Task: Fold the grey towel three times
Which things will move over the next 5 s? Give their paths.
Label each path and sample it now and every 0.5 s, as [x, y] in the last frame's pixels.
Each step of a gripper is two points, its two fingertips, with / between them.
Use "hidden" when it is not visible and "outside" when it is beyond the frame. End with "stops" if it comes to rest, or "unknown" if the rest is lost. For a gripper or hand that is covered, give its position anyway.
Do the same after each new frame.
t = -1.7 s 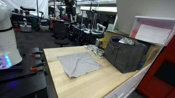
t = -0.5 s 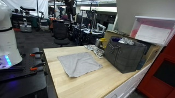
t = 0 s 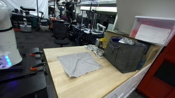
gripper: [74, 25]/[69, 23] [73, 36]/[70, 33] [77, 48]/[74, 45] [84, 48]/[81, 45] [84, 48]/[80, 46] [85, 52]/[82, 49] [86, 52]/[83, 50] [87, 53]/[85, 50] [89, 53]/[86, 50] [88, 54]/[86, 51] [88, 54]/[87, 52]

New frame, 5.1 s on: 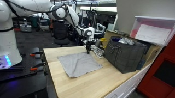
grey towel: [79, 64] [79, 64] [79, 64] [78, 64] [78, 65] [77, 66] [76, 67] stops
gripper: [88, 53]/[87, 53] [88, 54]/[88, 54] [87, 54]/[87, 54] [86, 58]/[86, 58] [81, 62]/[81, 62] [79, 67]/[79, 67] [77, 68]/[77, 68] [72, 71]/[72, 71] [71, 71]/[72, 70] [75, 61]/[77, 58] [72, 54]/[72, 51]

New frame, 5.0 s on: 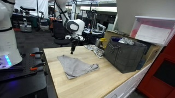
grey towel: [76, 67] [76, 67] [76, 67] [76, 67] [76, 67] [77, 67] [78, 68] [80, 68] [82, 67] [84, 67] [84, 68]
gripper: [72, 54]/[72, 51] [67, 55]/[66, 51] [65, 58]/[63, 54] [63, 58]/[62, 55] [63, 58]/[62, 57] [65, 56]/[65, 56] [72, 55]/[72, 55] [78, 55]/[78, 55] [86, 56]/[85, 56] [92, 57]/[92, 57] [95, 59]/[95, 59]

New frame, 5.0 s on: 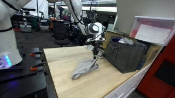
gripper: [95, 59]/[95, 59] [97, 60]/[96, 60] [97, 57]/[96, 57] [90, 58]/[89, 57] [85, 62]/[86, 59] [81, 66]/[84, 62] [76, 67]/[81, 63] [72, 71]/[78, 66] [72, 72]/[78, 67] [76, 73]/[81, 68] [74, 76]/[81, 71]

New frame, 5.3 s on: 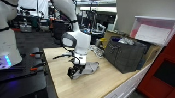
grey towel: [85, 69] [85, 69] [85, 69] [85, 69] [86, 69] [86, 69] [87, 68] [88, 68] [89, 66] [91, 65] [91, 65]
gripper: [72, 79]/[80, 74] [69, 78]/[78, 74] [69, 80]/[78, 75] [73, 80]/[79, 78] [76, 78]/[77, 78] [75, 76]/[76, 75] [82, 72]/[83, 72] [90, 68]/[90, 68] [94, 62]/[95, 62] [98, 59]/[98, 59] [101, 62]/[102, 62]

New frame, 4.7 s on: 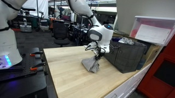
grey towel: [91, 65] [91, 65] [92, 66] [92, 66] [92, 66] [92, 66] [92, 66] [93, 67] stops
gripper: [99, 60]/[99, 60] [101, 64]/[104, 62] [103, 66]/[108, 62] [95, 63]/[99, 58] [86, 65]/[88, 59] [87, 66]/[85, 60] [89, 64]/[84, 60] [93, 64]/[87, 61] [92, 69]/[86, 65] [93, 72]/[88, 67] [95, 68]/[90, 63]

